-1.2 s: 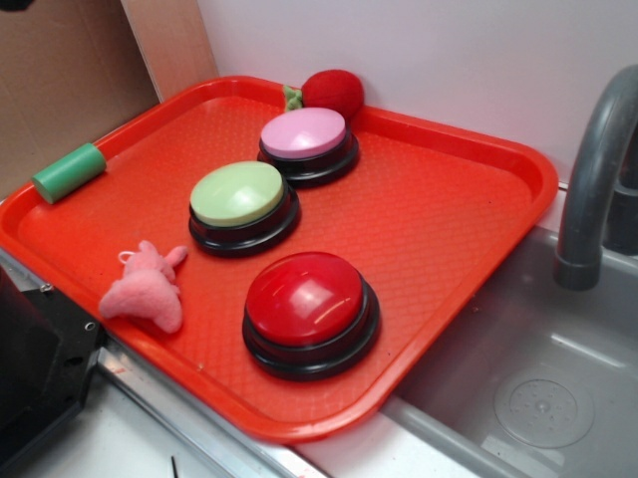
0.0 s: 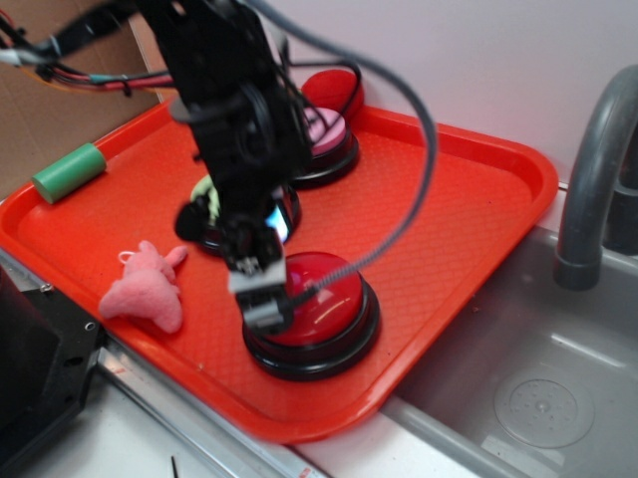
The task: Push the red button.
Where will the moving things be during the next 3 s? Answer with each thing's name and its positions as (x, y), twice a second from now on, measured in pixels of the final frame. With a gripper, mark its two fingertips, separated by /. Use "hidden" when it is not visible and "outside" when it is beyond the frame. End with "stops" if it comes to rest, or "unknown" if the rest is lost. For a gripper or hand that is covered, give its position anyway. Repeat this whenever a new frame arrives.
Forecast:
robot's right gripper: (285, 248)/(285, 313) (331, 265)/(330, 336) (292, 255)/(290, 324) (296, 231)/(299, 299) (302, 203)/(308, 269) (305, 179)/(315, 243) (302, 163)/(312, 227)

